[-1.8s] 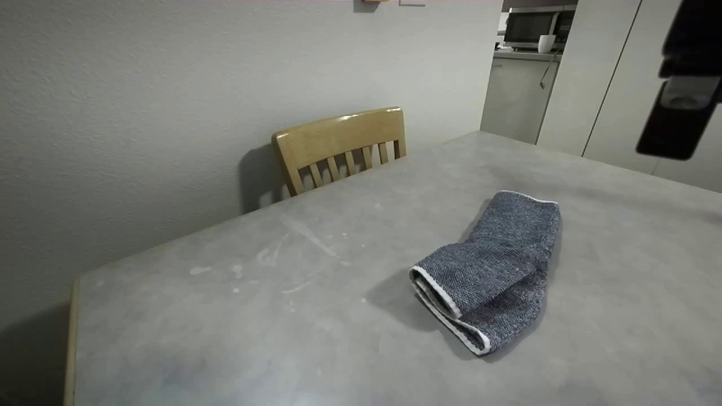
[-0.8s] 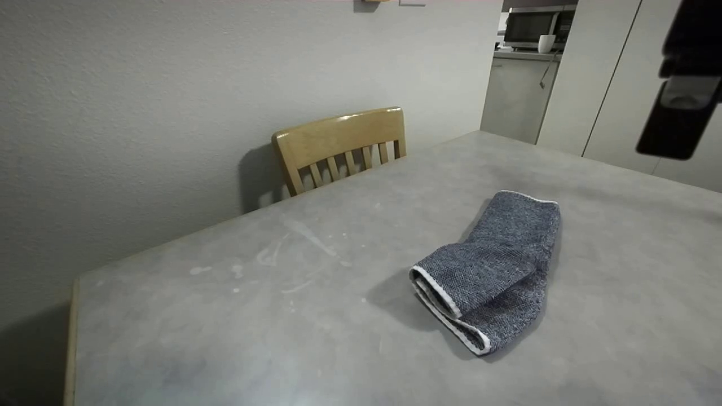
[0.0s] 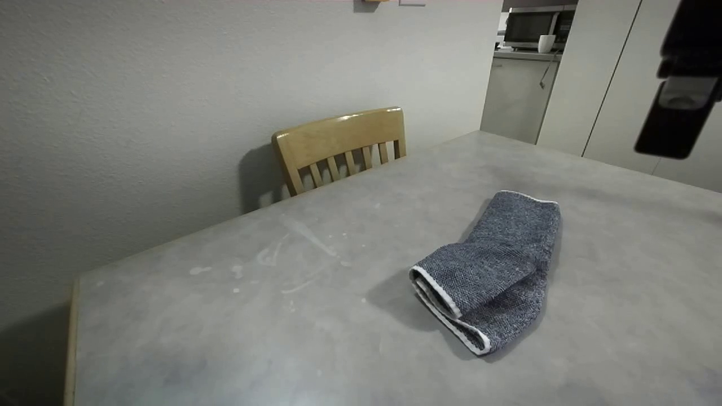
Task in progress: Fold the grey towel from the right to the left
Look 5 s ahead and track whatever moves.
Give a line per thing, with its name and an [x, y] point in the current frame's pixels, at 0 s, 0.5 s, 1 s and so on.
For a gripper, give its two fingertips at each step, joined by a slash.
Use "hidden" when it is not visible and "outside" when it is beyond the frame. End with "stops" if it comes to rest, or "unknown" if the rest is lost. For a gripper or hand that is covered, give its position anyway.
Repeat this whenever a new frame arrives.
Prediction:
gripper: [662, 147]/[658, 148] [640, 116]/[620, 120] [626, 127]/[596, 130] [624, 133]/[595, 135] [619, 124]/[579, 133] [621, 144]/[579, 154] [620, 143]/[579, 153] [620, 144]/[581, 153] [614, 151]/[591, 160] [608, 153]/[588, 165] [584, 170]/[576, 179]

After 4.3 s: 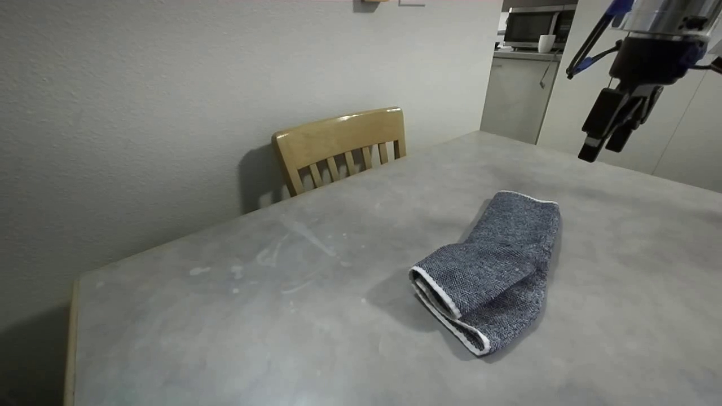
gripper: [611, 149]/[588, 159] [590, 168]/[581, 178] [582, 170]/[575, 179] [580, 170]/[573, 179] [580, 170]/[573, 179] [580, 170]/[573, 179] [580, 170]/[573, 179] [583, 168]/[575, 176] [589, 168]/[587, 173] [587, 169]/[585, 174] [577, 186]/[575, 192]

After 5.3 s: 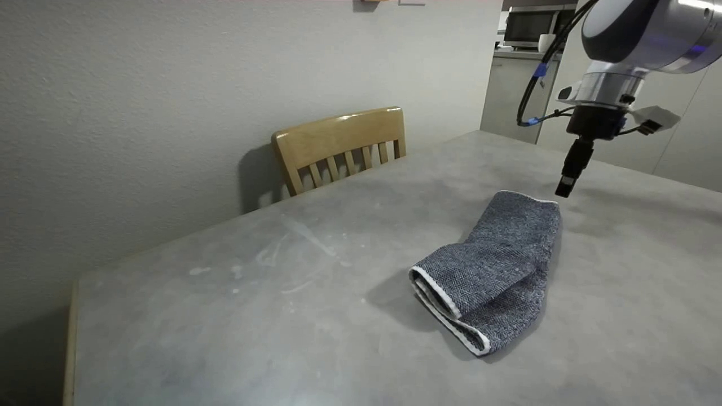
grey towel: [494, 273] [494, 273] [494, 273] [494, 273] [495, 261] [496, 248] [496, 211] [499, 181] [493, 179] [482, 186] [482, 191]
gripper: [566, 192]/[563, 197] [549, 196]/[546, 202] [543, 206]/[539, 209] [539, 209]/[537, 211] [537, 212]/[536, 213] [531, 196]/[530, 196] [531, 154]/[529, 154] [542, 125]/[540, 125] [520, 114]/[518, 114] [480, 141]/[478, 141] [498, 164]/[496, 164]

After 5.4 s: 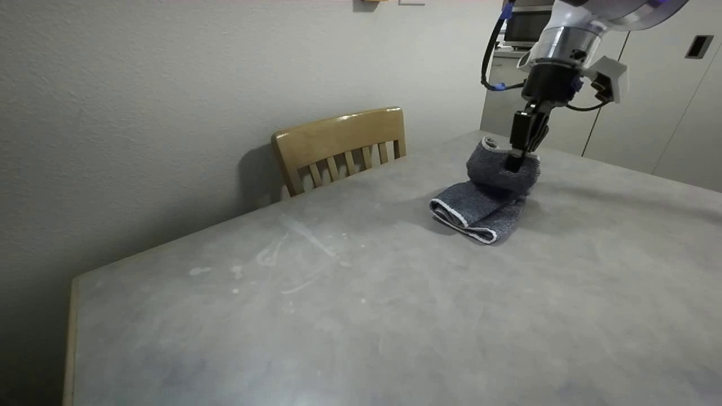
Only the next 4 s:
grey towel: [490, 194] [487, 211] [480, 211] [473, 210] [467, 208] stops
gripper: [514, 171]/[513, 171] [514, 205]/[514, 204] [485, 225]/[483, 225] [467, 226]/[465, 227] [464, 221]/[456, 228] [462, 207]/[447, 220] [460, 178]/[441, 191] [476, 153]/[453, 165] [485, 147]/[460, 158]

